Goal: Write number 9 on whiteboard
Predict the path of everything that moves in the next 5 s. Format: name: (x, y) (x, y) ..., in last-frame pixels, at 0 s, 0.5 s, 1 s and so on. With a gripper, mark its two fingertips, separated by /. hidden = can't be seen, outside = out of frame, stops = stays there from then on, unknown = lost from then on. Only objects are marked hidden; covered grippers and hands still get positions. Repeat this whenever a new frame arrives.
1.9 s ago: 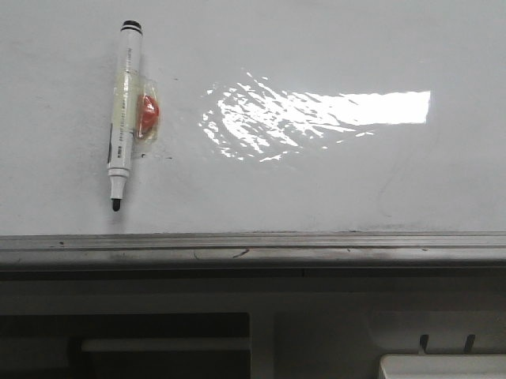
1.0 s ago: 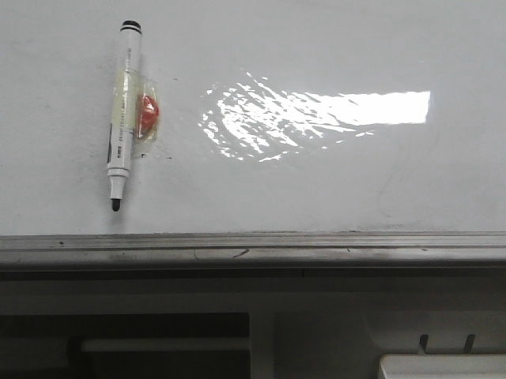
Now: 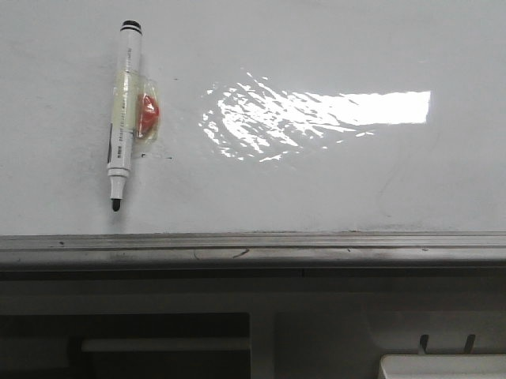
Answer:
left gripper: outside outside outside outside outside outside outside outside (71, 115)/(2, 93) (131, 144)/(23, 116) (139, 156)/(73, 139)

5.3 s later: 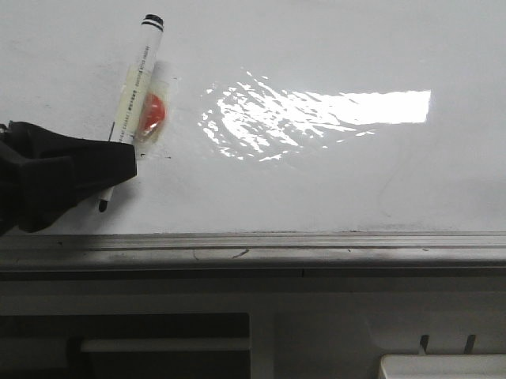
white marker with taped red magnet: (133, 109) (134, 100) (136, 92) (135, 93) (150, 74) (214, 7) (247, 8) (237, 20) (243, 27) (248, 59) (248, 101)
left gripper: (135, 161)/(107, 152) (118, 161)/(98, 136) (101, 162)/(89, 120) (101, 166)/(87, 120) (101, 171)/(88, 112) outside outside outside outside outside outside
right gripper: outside outside (164, 40)/(259, 54) (143, 71)/(201, 78) (145, 69)/(199, 79) outside outside outside (253, 4)/(283, 16) outside (251, 72)/(286, 86)

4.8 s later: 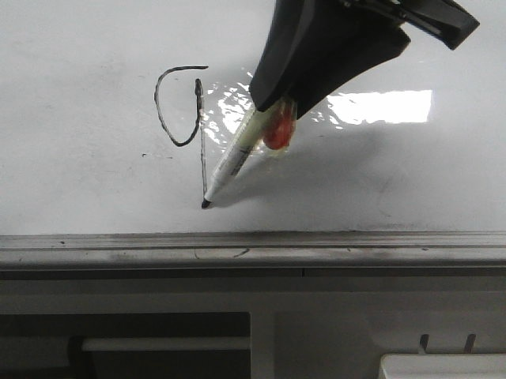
white marker with taped red magnet: (259, 124) (232, 67) (202, 83) (178, 87) (153, 90) (129, 95) (110, 103) (92, 111) (90, 112) stops
left gripper: outside (23, 25)/(4, 2) (212, 131)/(180, 91) (188, 128)/(137, 72) (164, 124)/(94, 53) (141, 122)/(61, 38) (124, 125)/(65, 39) (107, 129)/(70, 39) (73, 80)/(43, 24) (39, 31)/(16, 9) outside
right gripper: (258, 101)/(290, 113) (240, 29)/(280, 47) (210, 41)/(258, 63) (202, 36)/(262, 64) (194, 31)/(267, 64) (188, 28)/(271, 65) (189, 30)/(272, 66) (190, 32)/(274, 68) outside outside outside

